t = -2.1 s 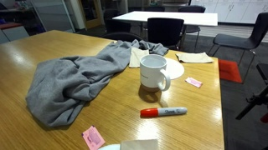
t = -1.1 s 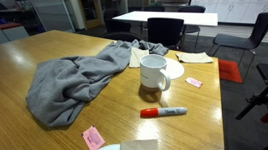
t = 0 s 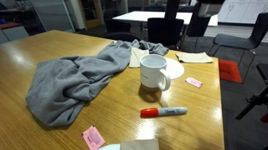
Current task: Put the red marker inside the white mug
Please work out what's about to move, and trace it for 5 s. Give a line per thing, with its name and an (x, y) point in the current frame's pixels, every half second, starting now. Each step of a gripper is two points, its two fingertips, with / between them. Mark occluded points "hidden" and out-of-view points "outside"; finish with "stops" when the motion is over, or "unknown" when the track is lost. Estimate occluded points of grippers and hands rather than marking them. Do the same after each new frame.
gripper: (168, 20)/(191, 36) (165, 46)/(186, 69) (153, 64)/(168, 92) (155, 79)/(167, 109) (158, 89)/(169, 119) (155, 94)/(165, 122) (150, 96)/(159, 123) (148, 98)/(157, 125) (148, 101)/(156, 127) (150, 109)/(154, 123) (149, 112)/(150, 118)

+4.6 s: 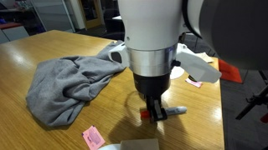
red-capped marker: (163, 112) (160, 109) (155, 83) (169, 30) hidden hidden hidden (122, 13) (110, 7) (117, 1) (129, 1)
gripper: (150, 111)/(153, 122) (147, 110)/(149, 116) (139, 85)/(140, 91) (148, 32)/(148, 36) outside outside outside (109, 13)/(110, 14) outside/(93, 0) outside outside

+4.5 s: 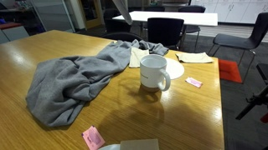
red-capped marker: (117, 1) (130, 1) (143, 2) (149, 1) (153, 1) (155, 7) (157, 16) (159, 26) (154, 36) (151, 46) (151, 58)
gripper: outside outside outside outside outside outside (154, 7)/(163, 6) (153, 19)/(161, 18) (149, 32)/(157, 33) (145, 42)/(152, 43) (146, 51)/(153, 53)

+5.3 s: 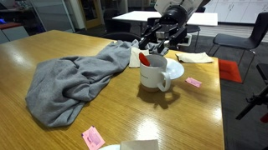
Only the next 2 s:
gripper: (142, 50)/(158, 53) (136, 39)/(162, 44) outside/(167, 4) outside outside

